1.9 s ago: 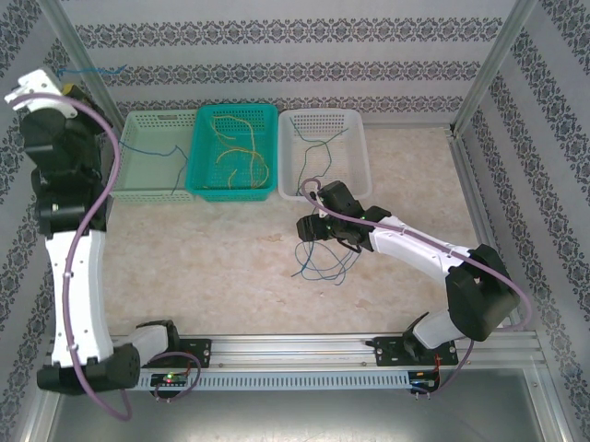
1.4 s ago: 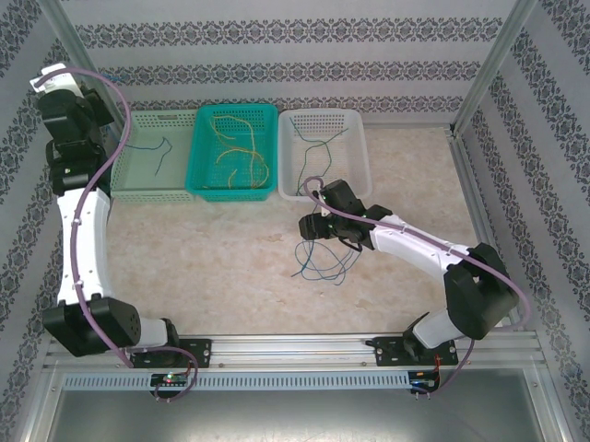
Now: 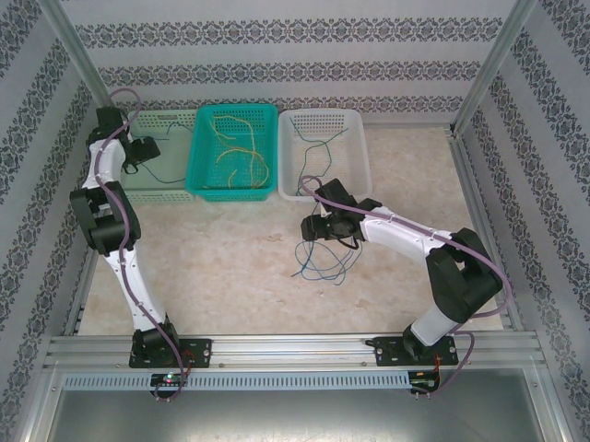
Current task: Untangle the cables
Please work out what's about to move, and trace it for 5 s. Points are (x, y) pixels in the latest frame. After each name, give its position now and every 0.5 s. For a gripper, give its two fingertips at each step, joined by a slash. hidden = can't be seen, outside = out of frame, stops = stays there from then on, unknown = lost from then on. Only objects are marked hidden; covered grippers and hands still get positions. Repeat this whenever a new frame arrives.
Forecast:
robot's left gripper: (125, 165)/(151, 154) (111, 163)/(141, 147) (119, 184)/(147, 165) (111, 161)/(139, 143) (120, 177)/(146, 162) (146, 171)/(158, 154) (163, 181)/(167, 160) (145, 175)/(148, 172) (137, 187)/(153, 170) (136, 185)/(146, 176) (136, 190)/(149, 179)
robot's right gripper: (308, 231)/(328, 229) (303, 246)/(322, 243) (306, 258)/(309, 258) (310, 236)/(310, 236) (311, 237)/(312, 237) (308, 240)/(308, 240) (307, 240)/(307, 240) (308, 238)/(308, 238) (309, 237)/(309, 237) (309, 237)/(309, 237) (306, 231)/(314, 230)

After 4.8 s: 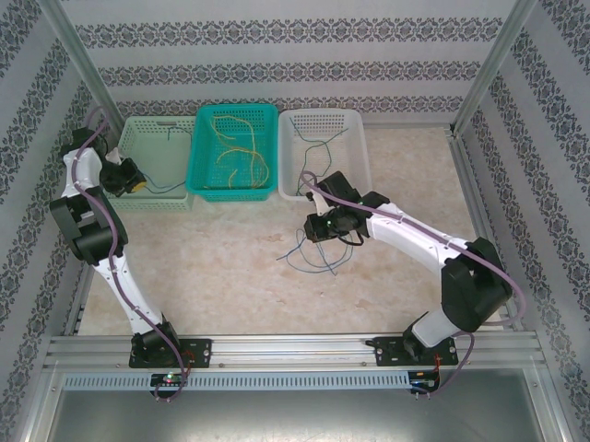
blue cable: (170, 163) (166, 163) (161, 165) (160, 167) (161, 167) (162, 168) (165, 172) (170, 174) stops
robot's left gripper: (143, 185)/(144, 184) (130, 191)/(152, 172) (139, 186)/(148, 177) (149, 181)/(153, 177) (149, 172)/(152, 169) (159, 173)/(162, 171) (166, 176)/(167, 175) (172, 188)/(172, 188) (180, 189)/(181, 189) stops
robot's right gripper: (309, 233)/(311, 232) (305, 230)/(315, 228) (220, 151)/(231, 147) (185, 169)/(195, 168) (172, 177)/(182, 176) (167, 189)/(178, 186) (176, 182)/(176, 182) (215, 162)/(215, 162) (225, 145)/(225, 145) (228, 139)/(228, 139) (244, 144)/(244, 143)

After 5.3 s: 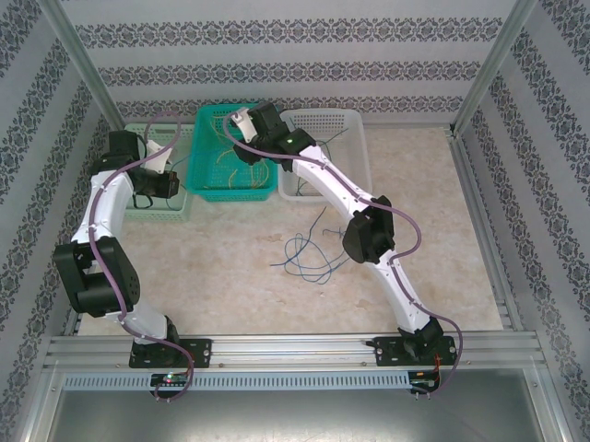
blue cable: (171, 180) (148, 167) (157, 171) (162, 173) (164, 172) (155, 185) (157, 178) (159, 170) (167, 173) (182, 192) (192, 204)
robot's left gripper: (176, 187)/(177, 187) (139, 173)/(139, 173) (146, 198)/(151, 195) (148, 202)/(162, 190) (139, 206)/(163, 188) (121, 196)/(148, 179) (112, 197)/(142, 179) (144, 193)/(149, 190) (144, 175)/(145, 175) (166, 177)/(166, 177) (174, 187)/(175, 188)
robot's right gripper: (242, 148)/(247, 144) (249, 142)/(268, 136) (259, 153)/(279, 148) (275, 153)/(296, 150) (273, 165)/(295, 164) (270, 165)/(292, 165) (269, 160)/(292, 160) (265, 162)/(285, 163) (248, 153)/(268, 151) (229, 169)/(246, 163) (247, 178)/(262, 172)

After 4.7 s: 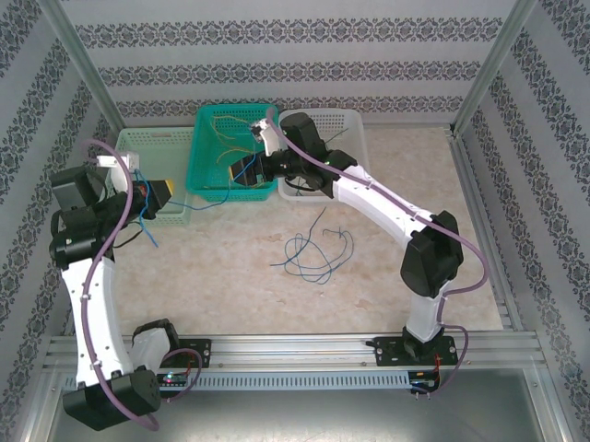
blue cable: (188, 199) (195, 208) (204, 218) (218, 228) (237, 231) (254, 215) (287, 206) (314, 197) (332, 192) (345, 195) (347, 192)
pale green basket: (148, 176) (148, 176) (148, 176) (148, 176) (148, 176) (148, 176) (148, 176) (149, 176) (161, 176) (194, 177) (221, 179)
teal basket: (233, 152) (233, 152) (233, 152) (233, 152) (233, 152) (233, 152) (233, 152) (233, 152) (243, 150) (274, 149) (307, 160)
white basket: (324, 154) (324, 154) (324, 154) (324, 154) (324, 154) (324, 154) (324, 154) (324, 154) (332, 153) (362, 150) (398, 150)
yellow cables: (241, 153) (241, 153) (241, 153) (241, 153) (241, 153) (241, 153) (241, 153) (241, 153) (248, 152) (274, 151) (312, 159)
green cable: (315, 153) (315, 153) (315, 153) (315, 153) (315, 153) (315, 153) (315, 153) (315, 153) (323, 152) (352, 150) (388, 148)
robot's left gripper: (172, 183)/(173, 183) (175, 188)/(176, 188) (192, 196)/(192, 196) (211, 209)/(212, 209) (213, 211)/(217, 211) (201, 219)/(220, 227) (159, 196)/(194, 194) (177, 178)/(197, 172) (198, 176)/(208, 174) (232, 176)/(239, 176) (264, 183)/(283, 183)
robot's right gripper: (230, 172)/(247, 165) (265, 176)/(282, 162) (209, 210)/(222, 181) (172, 202)/(186, 167) (176, 178)/(176, 178) (218, 138)/(219, 138) (248, 135)/(248, 135) (293, 141)/(294, 141) (308, 142)/(308, 142) (331, 145)/(331, 145) (336, 143)/(336, 143)

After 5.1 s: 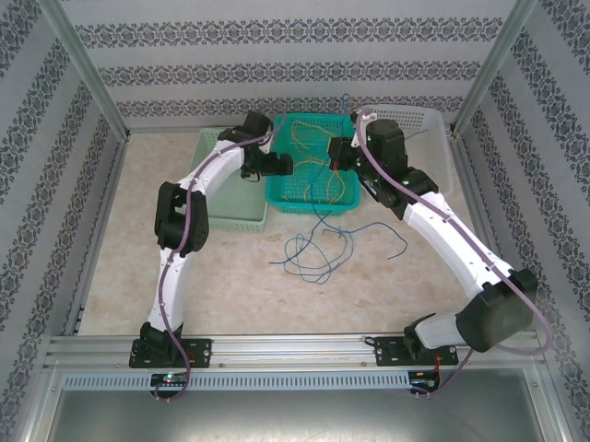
blue cable: (347, 191) (318, 183) (287, 171) (272, 166) (259, 158) (245, 148) (240, 150) (242, 158) (223, 140) (220, 166) (226, 168)
robot's left gripper: (259, 174)/(286, 172) (219, 154)/(250, 147) (224, 172)/(246, 161) (244, 164)/(250, 160) (243, 155)/(244, 155) (213, 120)/(214, 120) (224, 142)/(224, 142) (218, 138)/(218, 138) (202, 123)/(202, 123) (201, 164)/(203, 162) (193, 178)/(206, 173)
robot's right gripper: (332, 142)/(332, 142) (308, 139)/(308, 139) (281, 127)/(282, 127) (269, 121)/(269, 121) (263, 114)/(274, 129) (266, 123)/(284, 141) (283, 136)/(300, 154) (284, 139)/(301, 156) (296, 140)/(313, 158) stops

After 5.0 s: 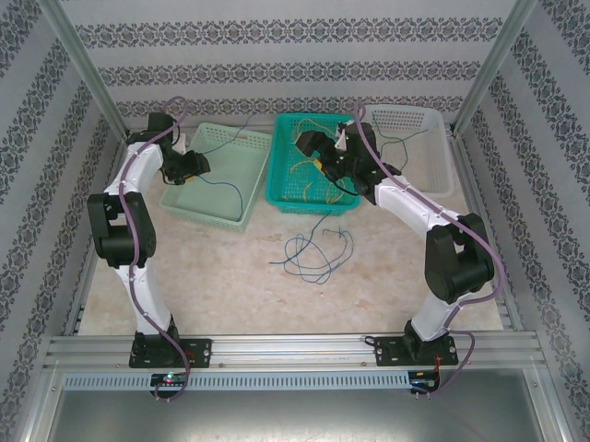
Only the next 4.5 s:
looped blue cable: (315, 252) (315, 252) (315, 252) (315, 252) (315, 252) (315, 252) (315, 252) (308, 250) (295, 246) (282, 242)
robot's left gripper: (193, 178)/(206, 173) (197, 178)/(218, 167) (209, 180)/(225, 167) (214, 177)/(227, 161) (200, 176)/(216, 160) (195, 173)/(220, 166) (223, 220)/(247, 216) (223, 214)/(246, 210) (234, 210)/(256, 208) (249, 200)/(260, 200)
robot's right gripper: (298, 142)/(315, 161) (299, 144)/(316, 162) (232, 165)/(251, 166) (231, 178)/(245, 178) (247, 173)/(260, 174) (309, 188)/(325, 191) (296, 247)/(312, 247) (293, 251)/(294, 251) (270, 203)/(270, 203) (273, 194)/(274, 193)

